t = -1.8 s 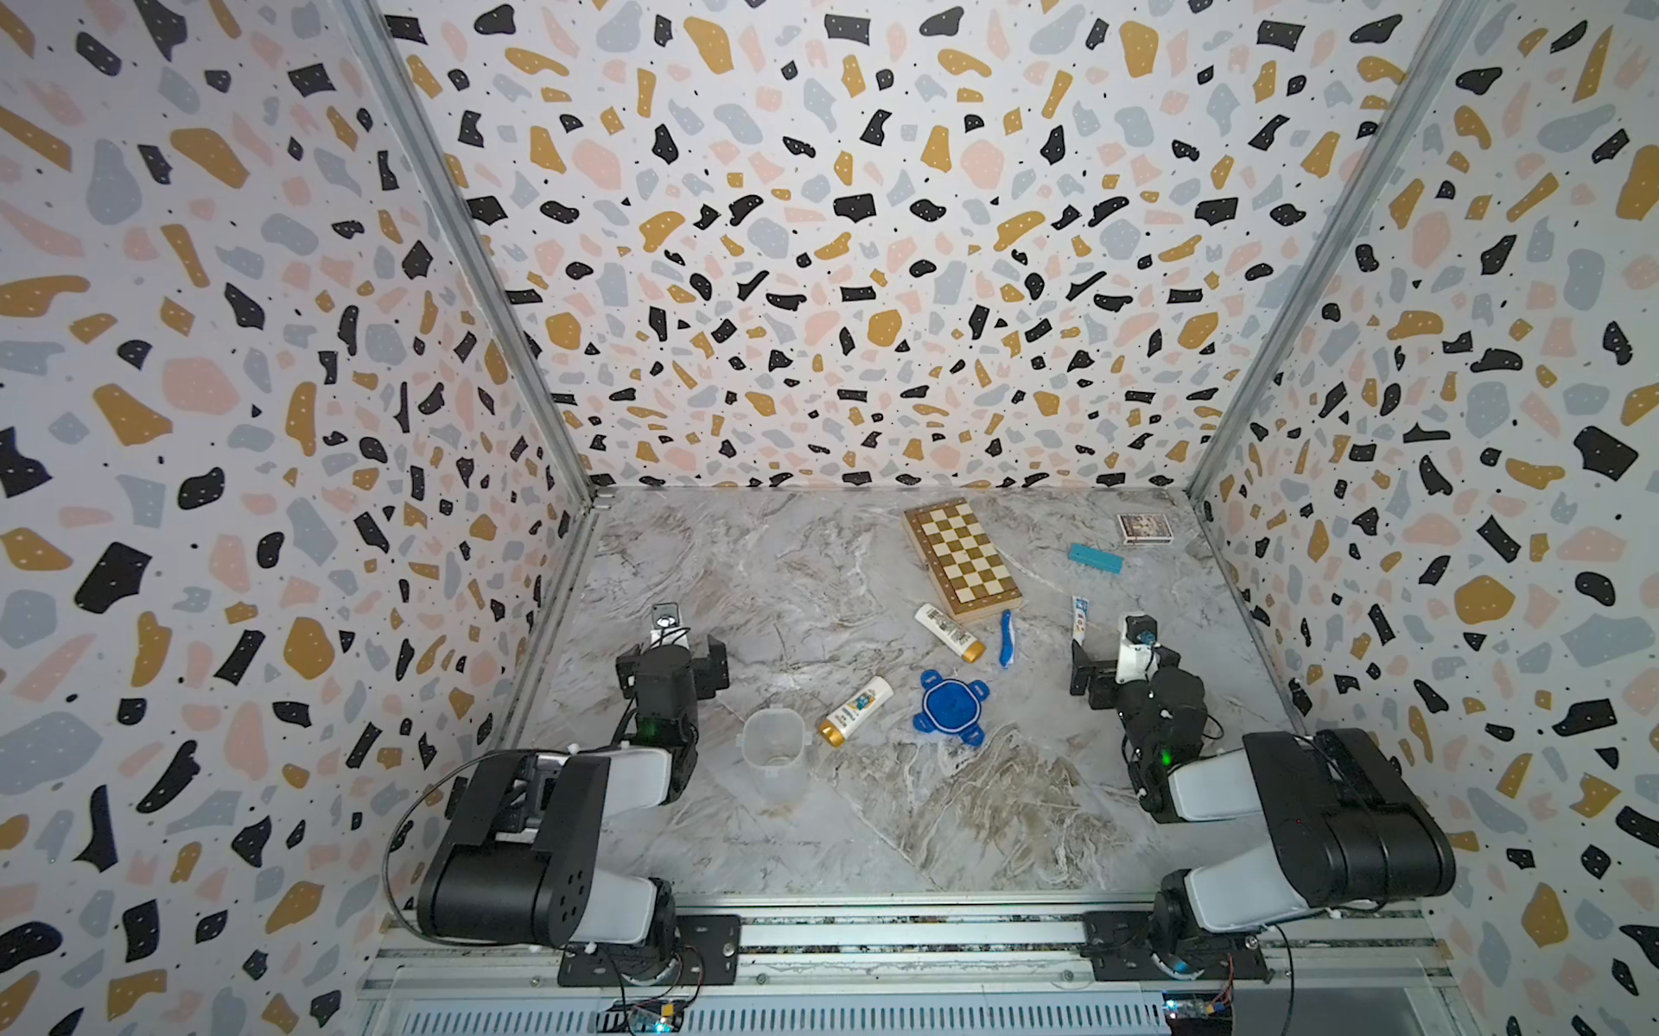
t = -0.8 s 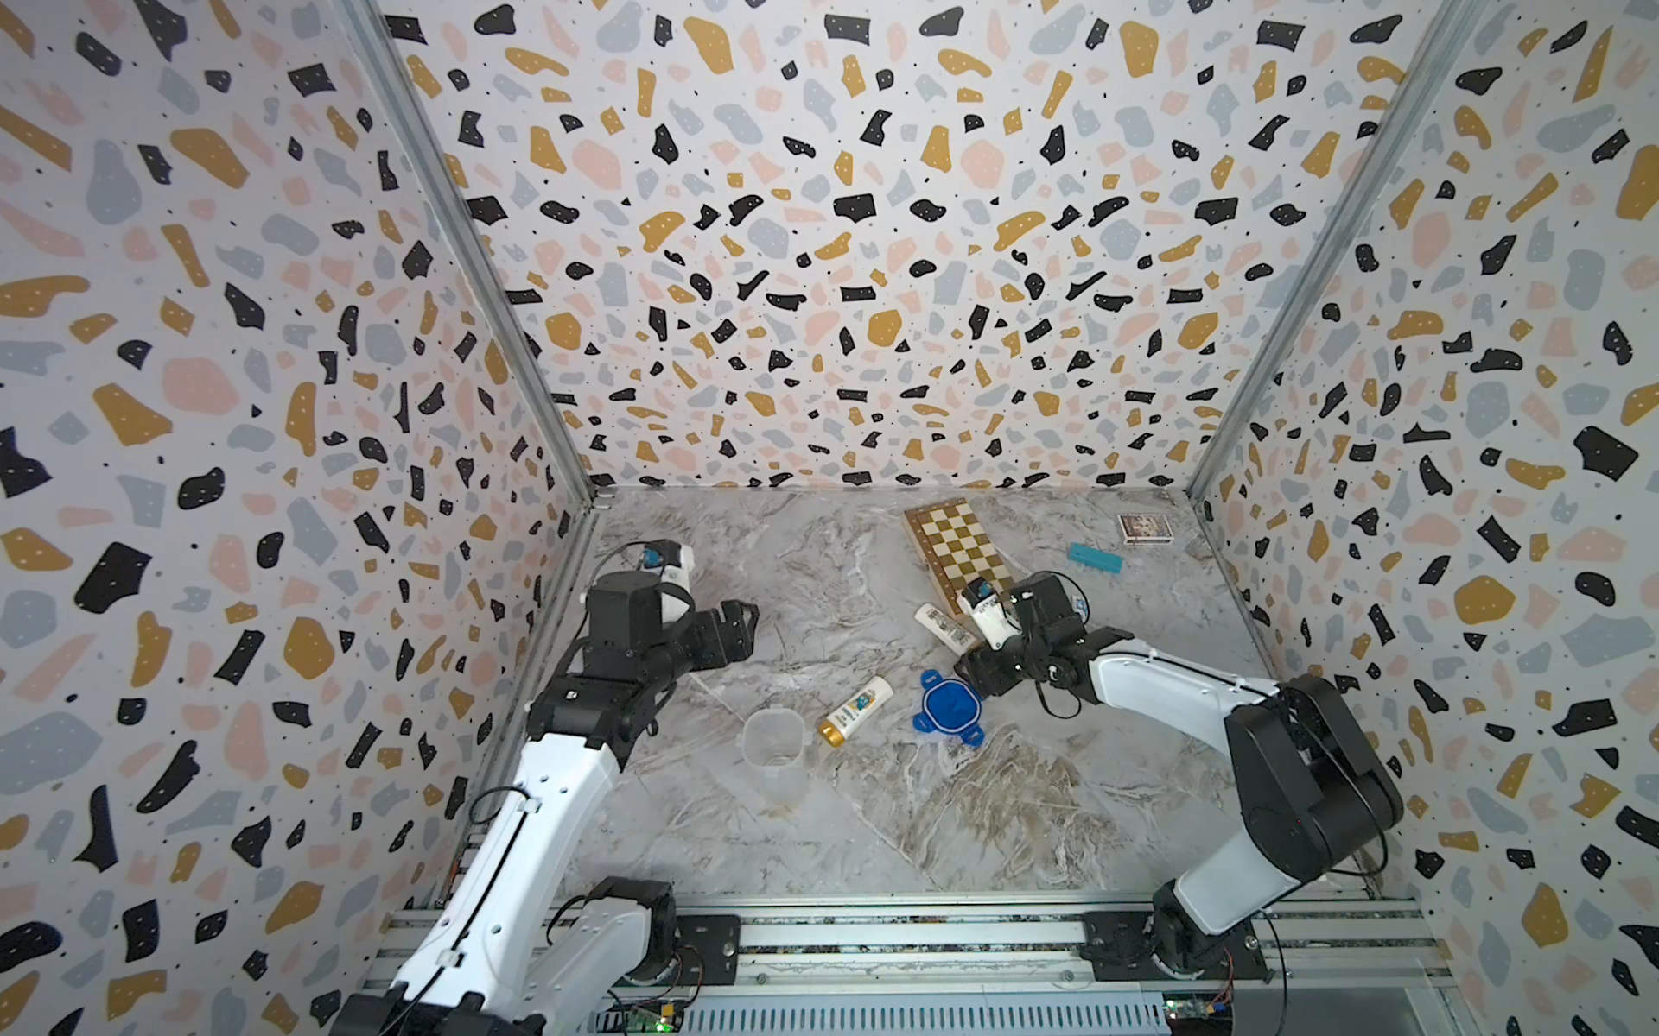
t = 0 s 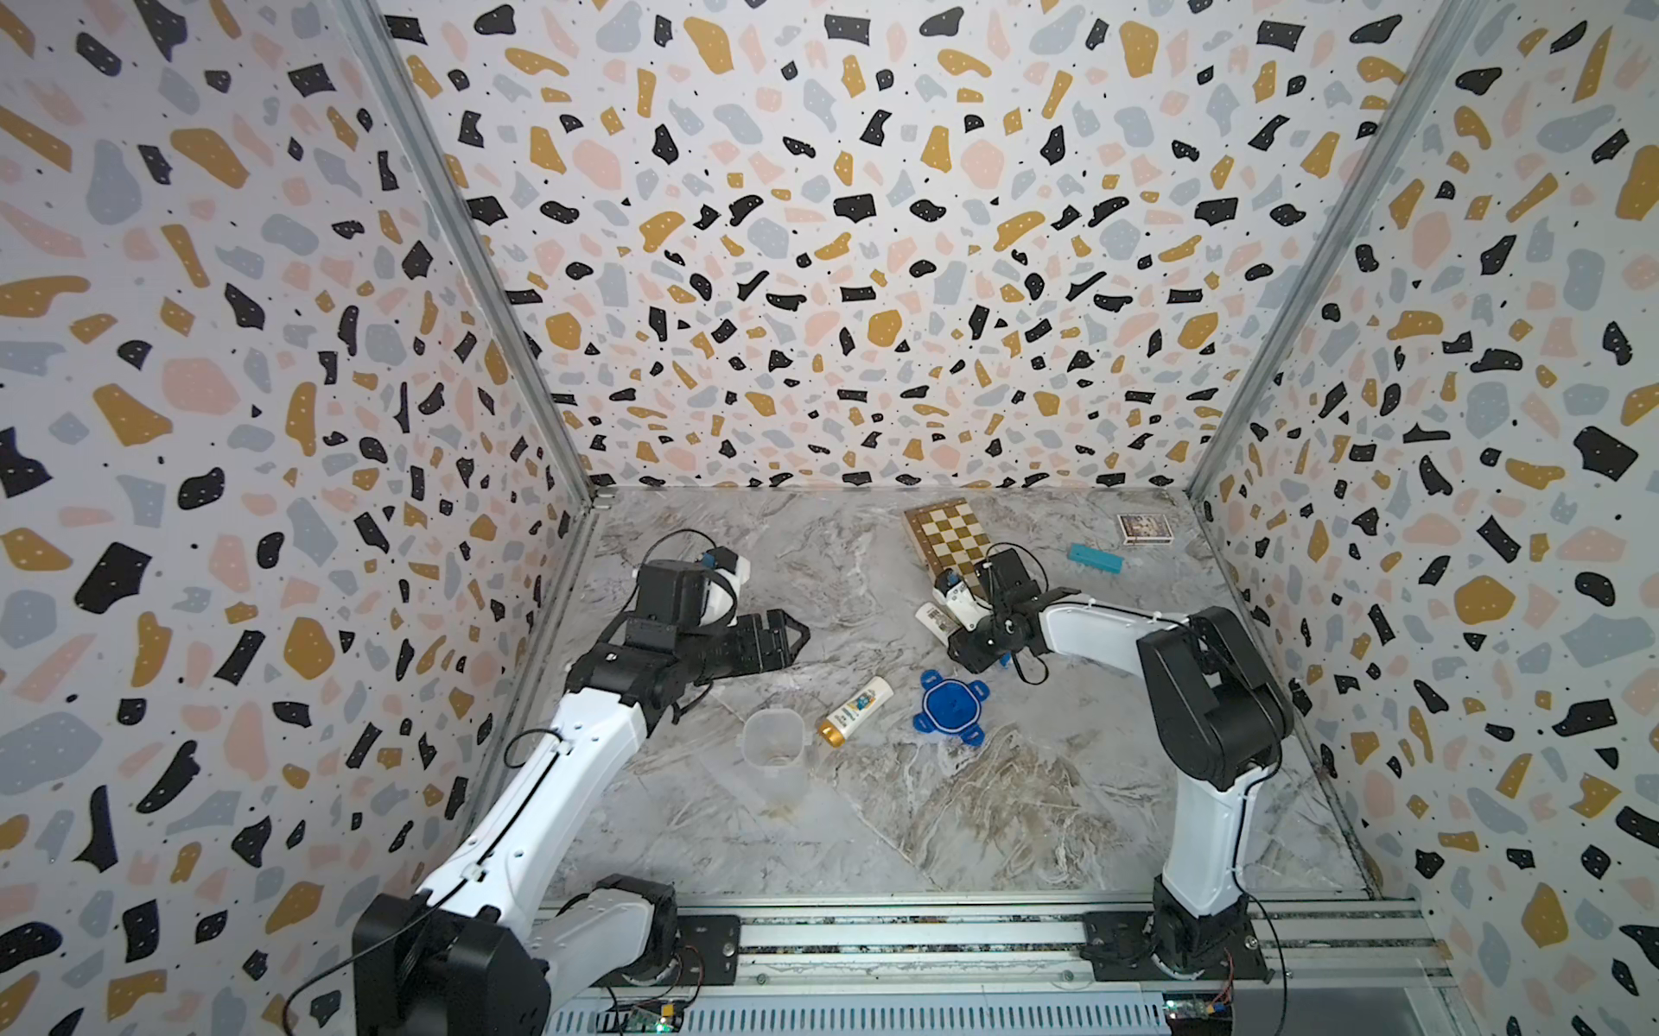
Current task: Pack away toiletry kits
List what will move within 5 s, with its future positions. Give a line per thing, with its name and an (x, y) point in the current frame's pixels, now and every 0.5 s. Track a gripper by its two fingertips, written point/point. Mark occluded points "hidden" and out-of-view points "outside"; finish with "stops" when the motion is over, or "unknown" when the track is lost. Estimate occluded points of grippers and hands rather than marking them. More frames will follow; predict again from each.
white bottle with orange cap: (949, 632) (935, 606) (919, 601) (914, 609) (912, 588) (919, 570) (912, 588) (856, 641) (808, 692) hidden hidden
left gripper: (791, 614)/(809, 637) (833, 576)/(849, 594) (877, 563)/(888, 583) (899, 576)/(899, 594) (900, 562)/(895, 578) (904, 546)/(898, 564) (887, 567)/(883, 586) (797, 645)/(800, 665) (719, 707)/(727, 730) (731, 725)/(737, 754) (746, 733)/(751, 764)
right gripper: (949, 647)/(972, 642) (941, 629)/(958, 613) (923, 623)/(941, 600) (915, 632)/(947, 591) (942, 620)/(965, 591) (931, 602)/(950, 585) (925, 596)/(936, 579) (874, 647)/(886, 626) (824, 695)/(839, 670) (805, 711)/(823, 695) (782, 726)/(810, 729)

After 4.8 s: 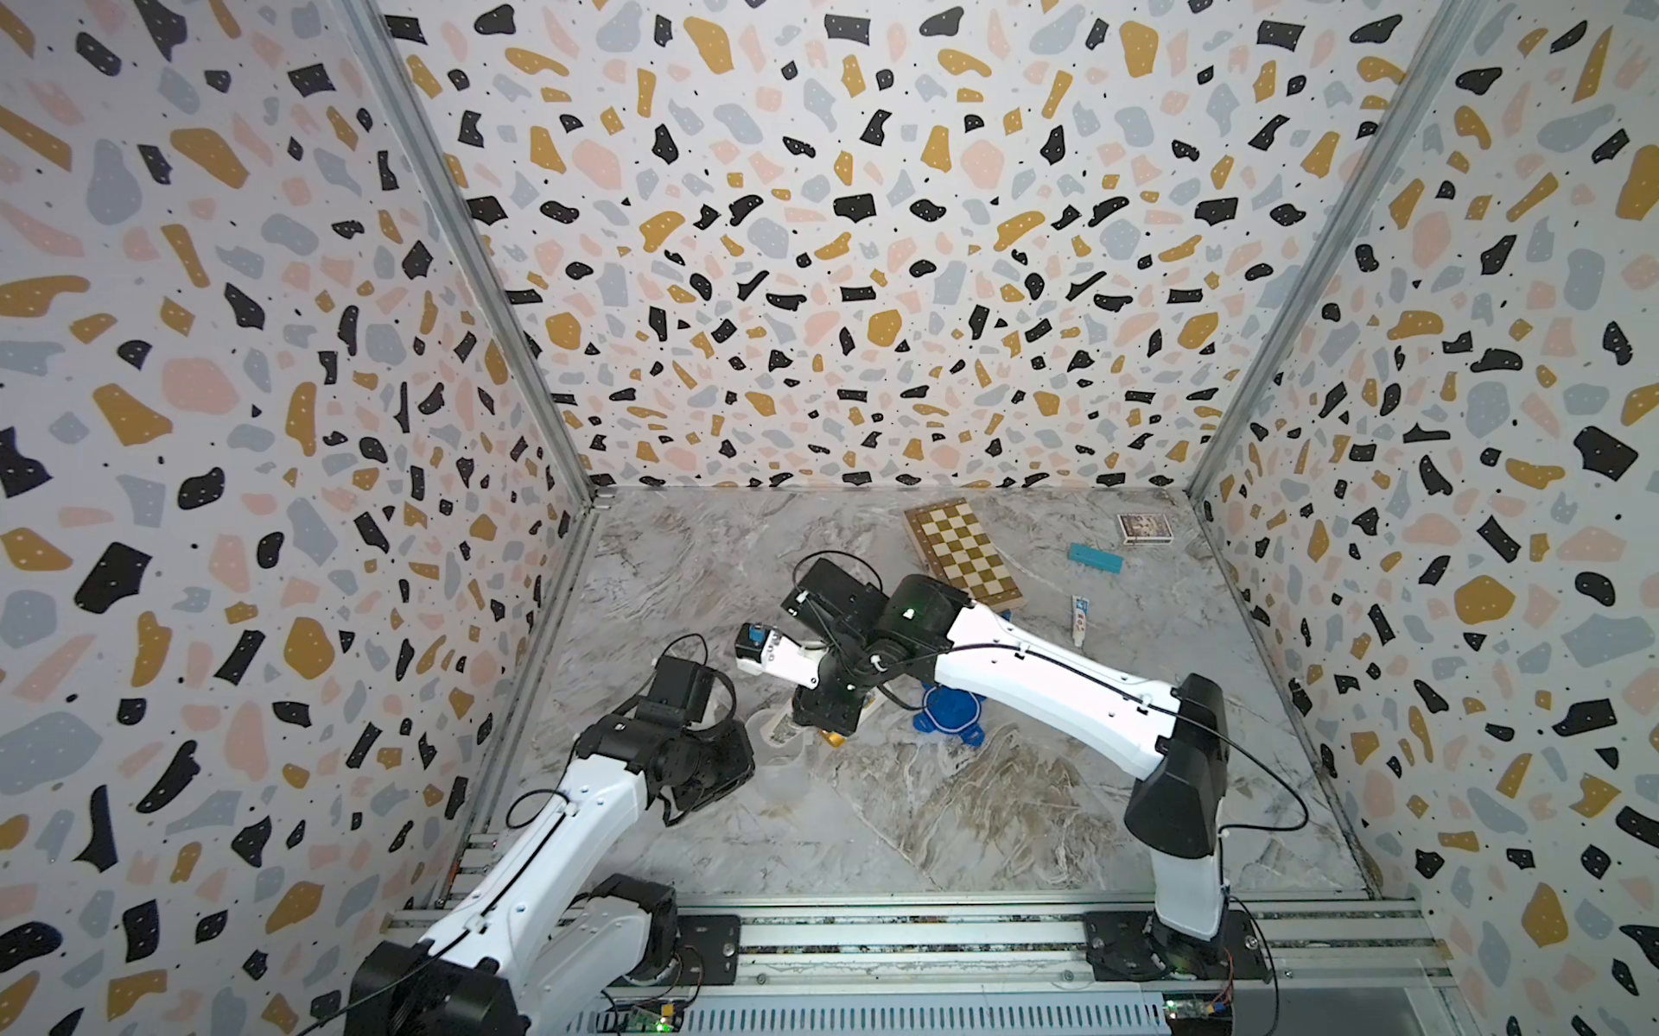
white bottle with orange cap: (855, 710) (855, 710) (855, 710) (855, 710) (855, 712) (867, 707) (878, 672) (815, 660) (782, 682) (774, 695) (773, 709)
right gripper: (796, 717)/(817, 710) (807, 706)/(837, 716) (872, 699)/(887, 684) (885, 743)/(878, 688) (855, 736)/(845, 699) (863, 726)/(856, 700) (867, 685)/(870, 659) (805, 675)/(821, 649) (771, 693)/(789, 669) (763, 706)/(780, 679) (762, 717)/(775, 683)

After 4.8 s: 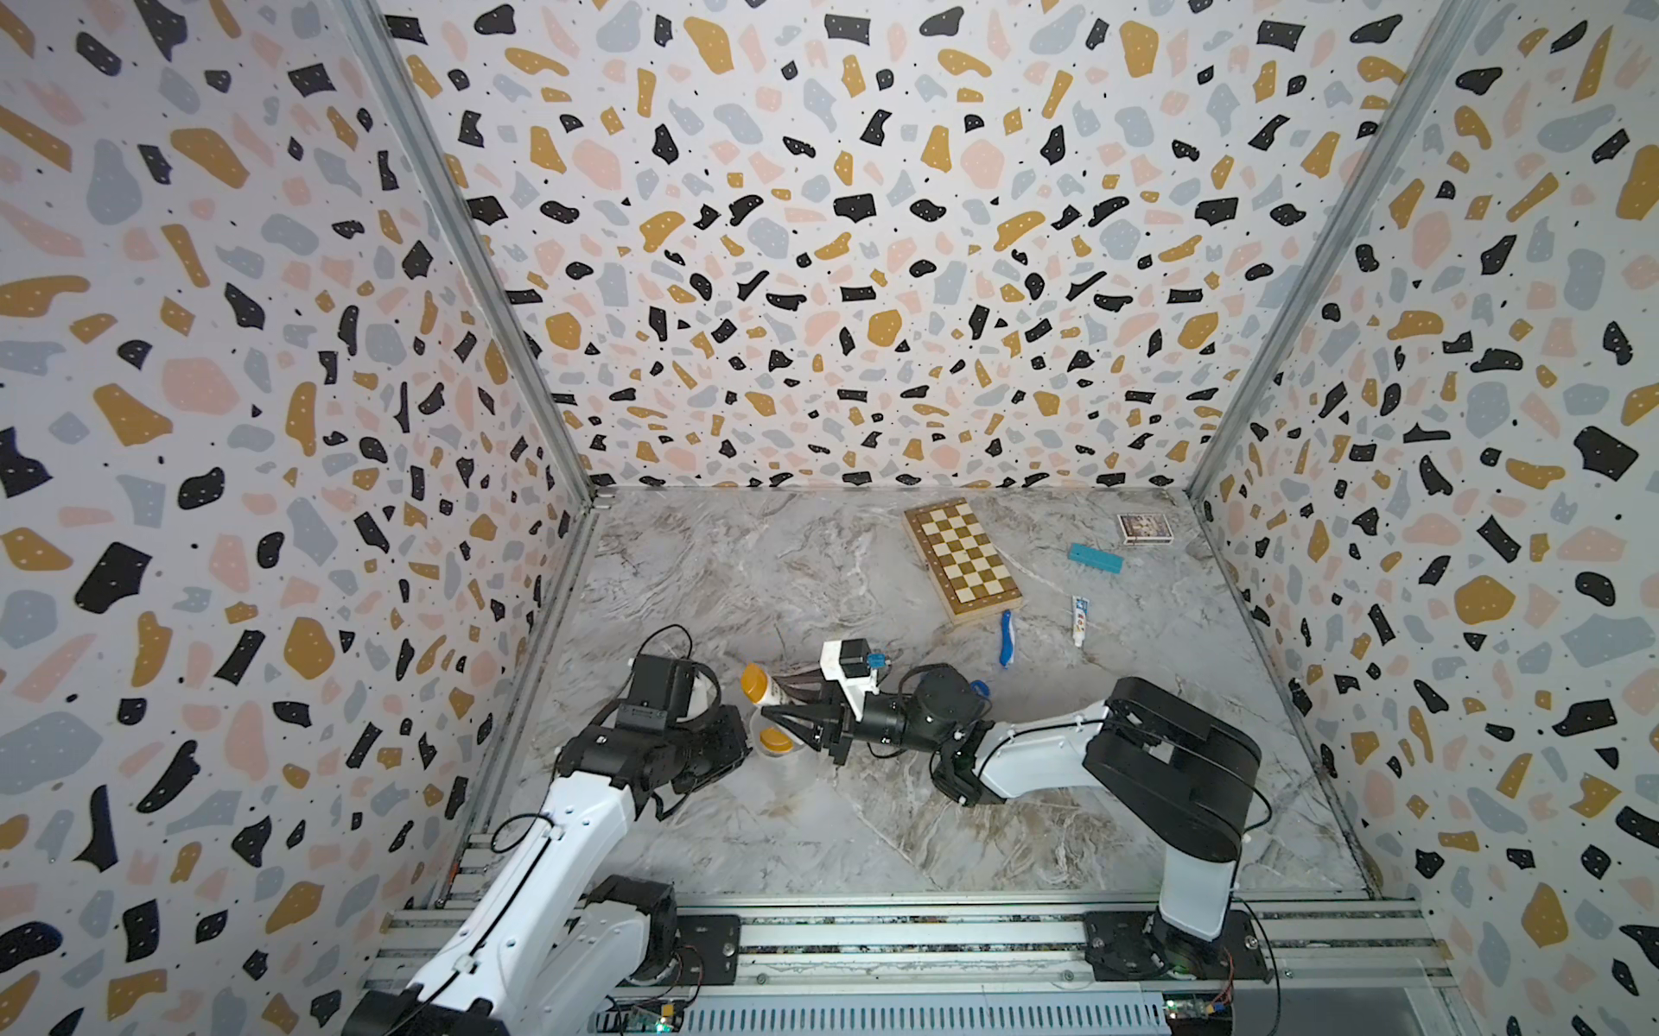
white bottle with orange cap: (772, 702) (774, 719) (780, 736) stops
blue travel toothbrush: (1006, 637) (1006, 637) (1006, 637) hidden (1006, 637) (987, 633) (969, 630) (935, 634) (842, 670) (780, 698) hidden
right gripper: (762, 712)/(778, 684) (761, 725)/(772, 681) (759, 733)/(767, 679) (814, 635)/(842, 601) (1019, 609)/(1032, 593) (994, 613)/(1006, 599) (969, 618)/(980, 604) (930, 630)/(941, 617) (838, 672)/(850, 659) (777, 703)/(791, 689) (762, 717)/(786, 690)

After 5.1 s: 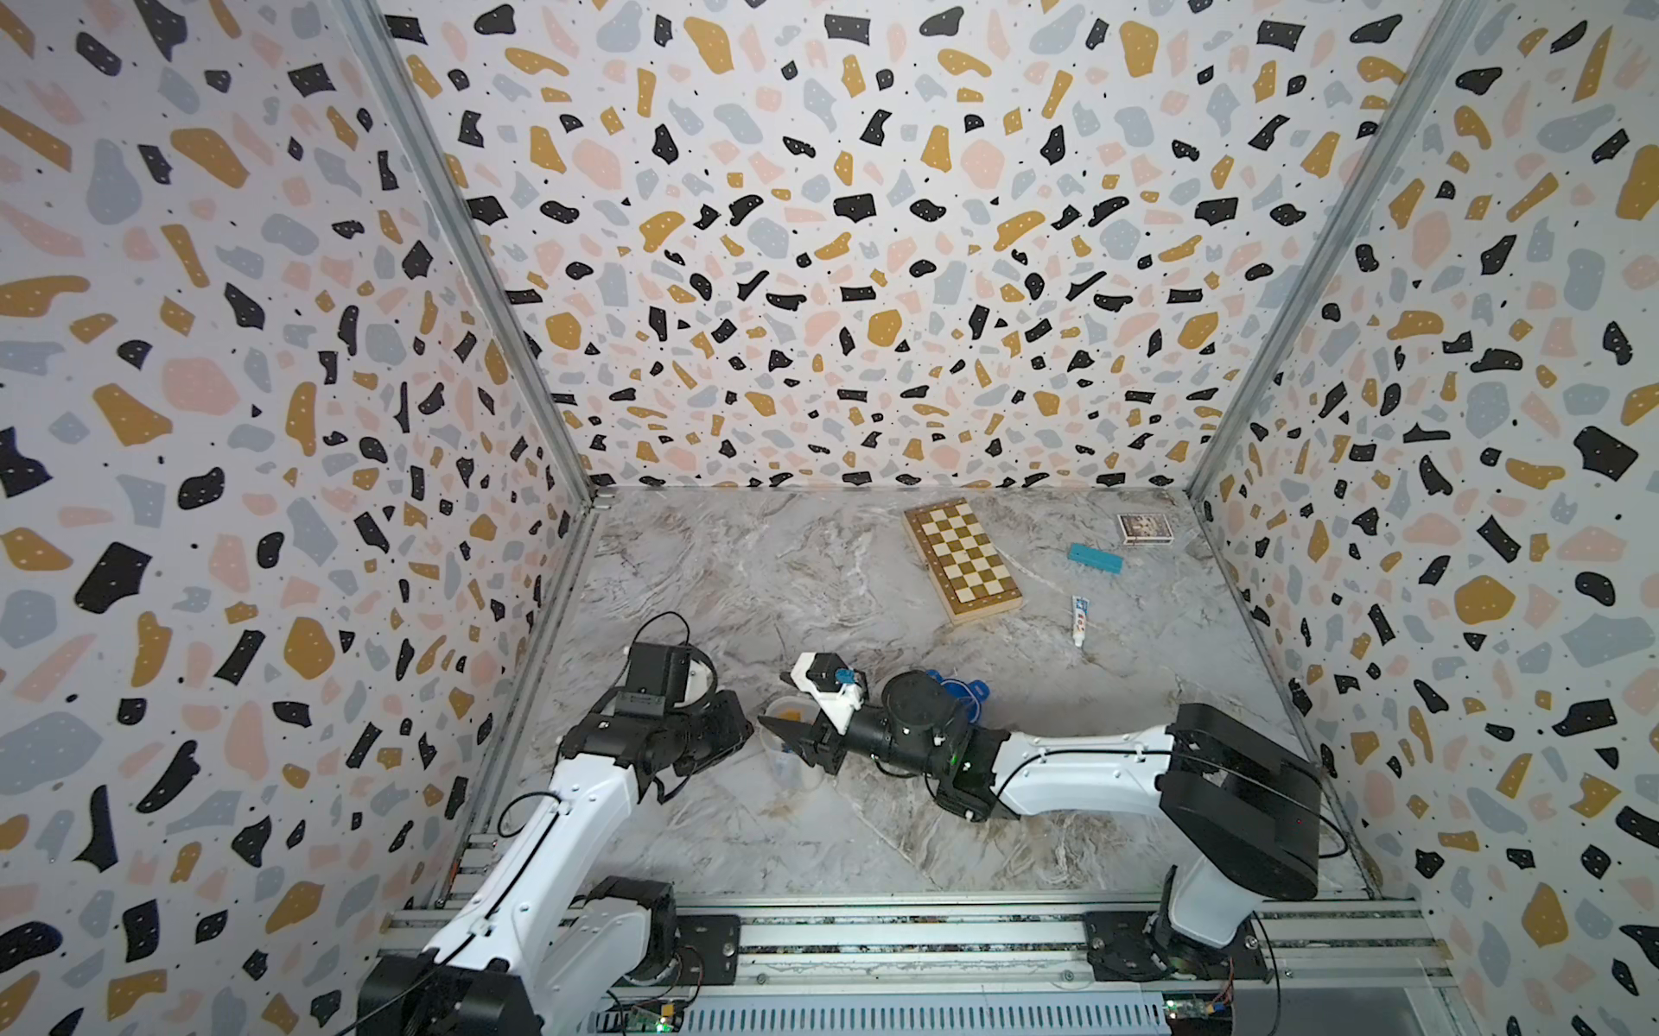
small toothpaste tube: (1081, 619) hidden (1081, 619) (1082, 624) (1047, 625) (886, 607) (807, 652) (780, 673) hidden (788, 749) (788, 749)
left gripper: (741, 707)/(752, 733) (741, 704)/(754, 730) (744, 702)/(757, 730) (744, 702)/(757, 730) (744, 702)/(757, 730) (744, 702)/(757, 730) (744, 702)/(757, 730) (741, 699)/(753, 725) (737, 696)/(750, 722) (730, 688)/(745, 712) (727, 667)/(743, 687)
right gripper: (759, 720)/(788, 686) (1003, 593)/(1003, 562) (1068, 614)/(1091, 622) (1069, 613)/(1089, 618) (1038, 617)/(1055, 619) (881, 620)/(894, 607) (801, 665)/(817, 652) (766, 695)/(784, 675) (801, 700)/(817, 668) (941, 648)/(942, 621) (979, 691)/(991, 662)

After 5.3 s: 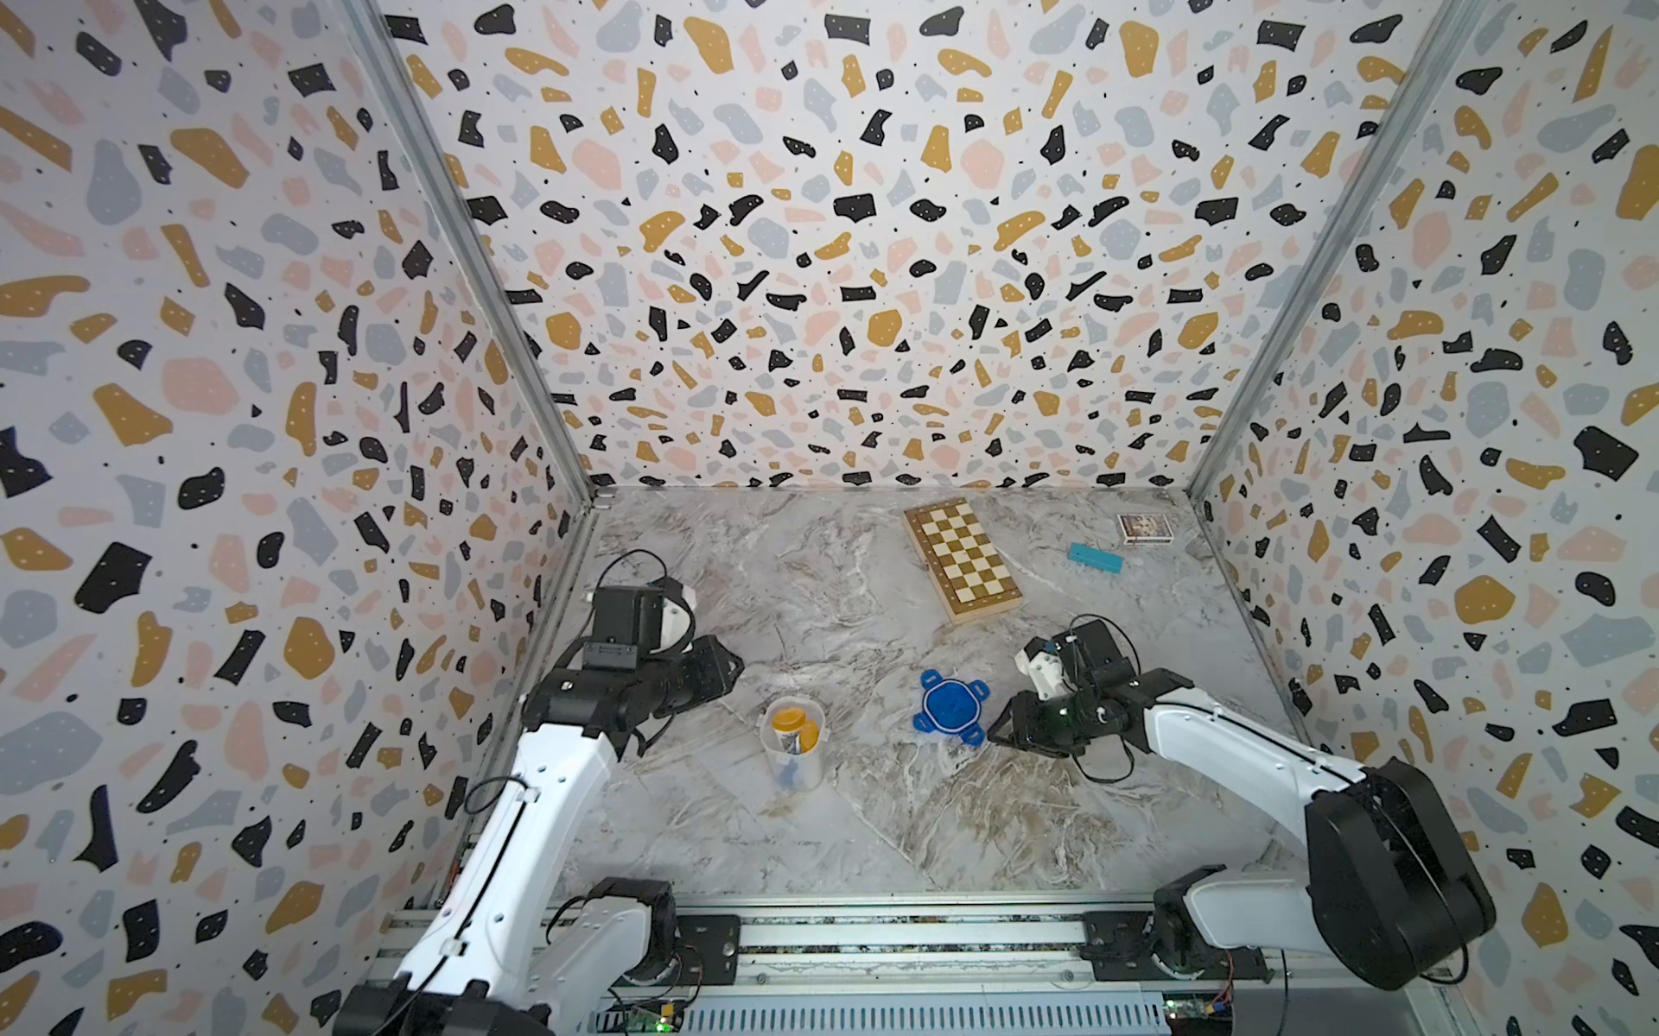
blue clip lid: (951, 707) (951, 707) (932, 695) (892, 675) (876, 667) stops
left gripper: (726, 650)/(741, 668) (875, 636)/(877, 657) (887, 616)/(885, 635) (858, 628)/(842, 647) (855, 641)/(836, 660) stops
right gripper: (988, 736)/(1011, 704) (990, 728)/(1009, 706) (957, 703)/(970, 685) (915, 673)/(927, 654) (904, 679)/(917, 660) (903, 683)/(914, 667) (905, 668)/(915, 653) (910, 648)/(918, 634) (912, 644)/(923, 630) (906, 664)/(918, 649) (903, 670)/(913, 656)

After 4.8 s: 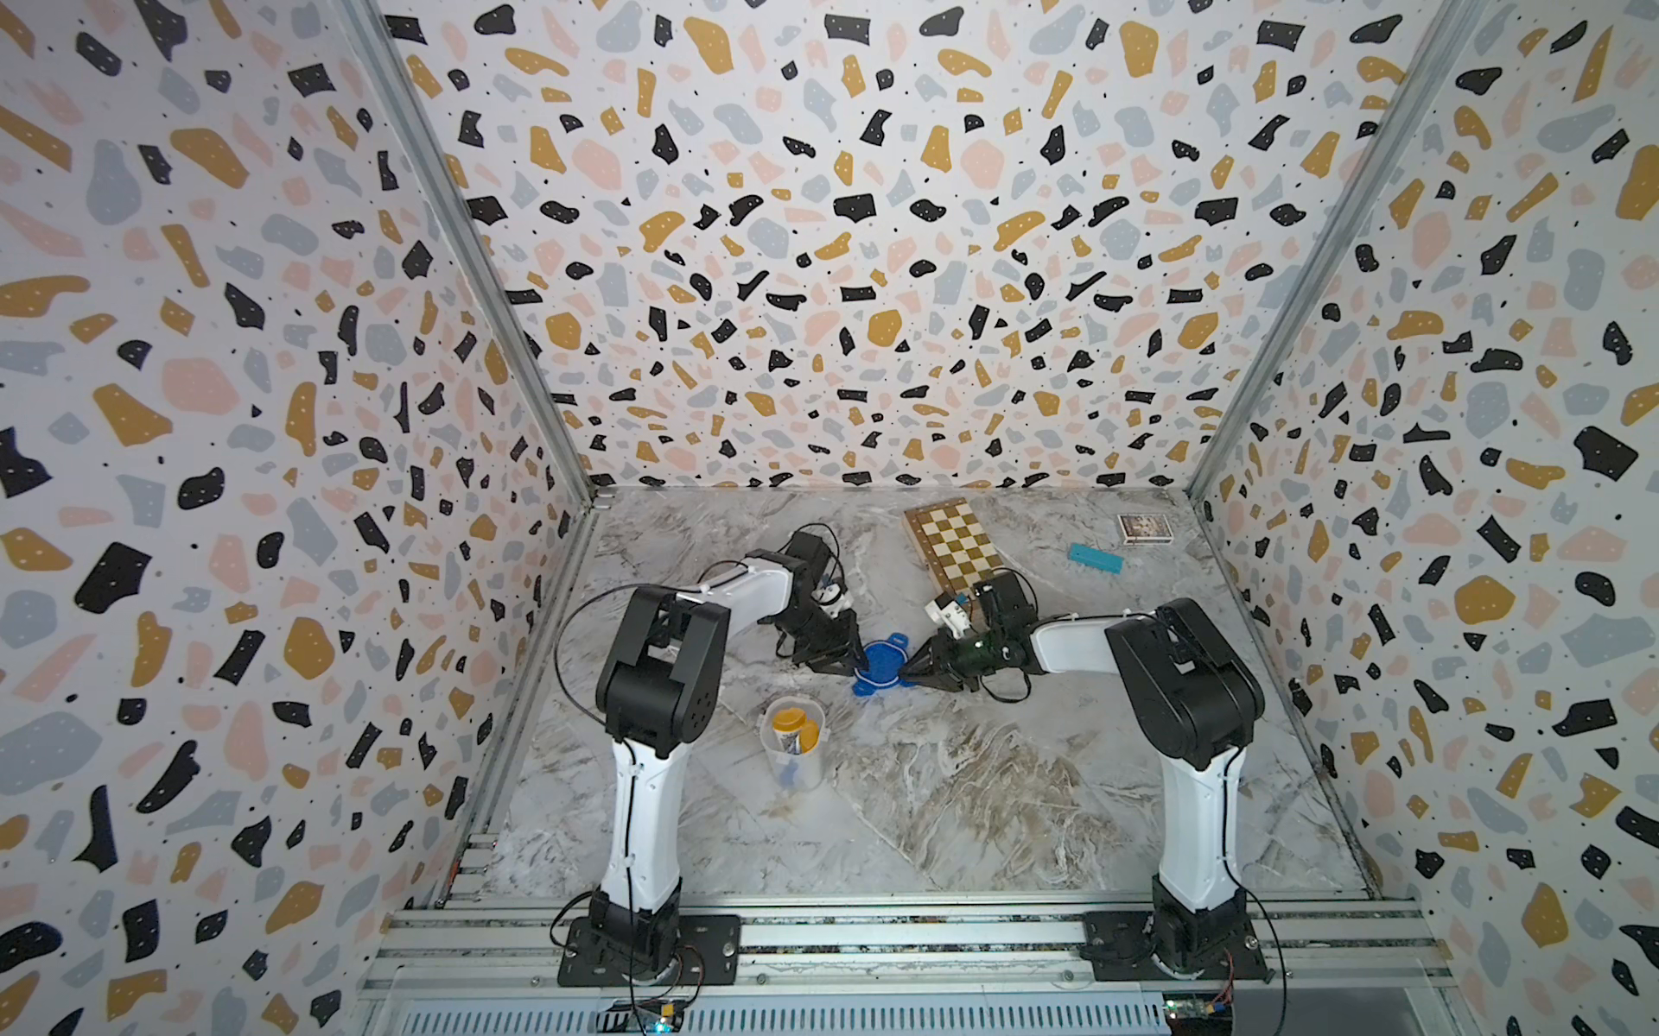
blue clip lid: (881, 663) (892, 655) (857, 655) (835, 697) (807, 712) (789, 719) (785, 721) (792, 725) stops
left gripper: (863, 655)/(850, 671) (853, 645)/(829, 660) (764, 691)/(765, 712) (736, 717)/(749, 741) (723, 710)/(734, 731) (718, 707)/(728, 728) (718, 707)/(728, 728) (717, 704)/(728, 724) (717, 689)/(731, 707) (722, 668)/(738, 686) (726, 666)/(744, 686)
right gripper: (900, 676)/(910, 663) (907, 663)/(918, 647) (881, 678)/(888, 664) (861, 712)/(866, 699) (835, 731)/(838, 716) (818, 738)/(820, 723) (816, 738)/(812, 715) (825, 741)/(815, 712) (841, 738)/(840, 706) (862, 728)/(872, 685) (855, 751)/(874, 730)

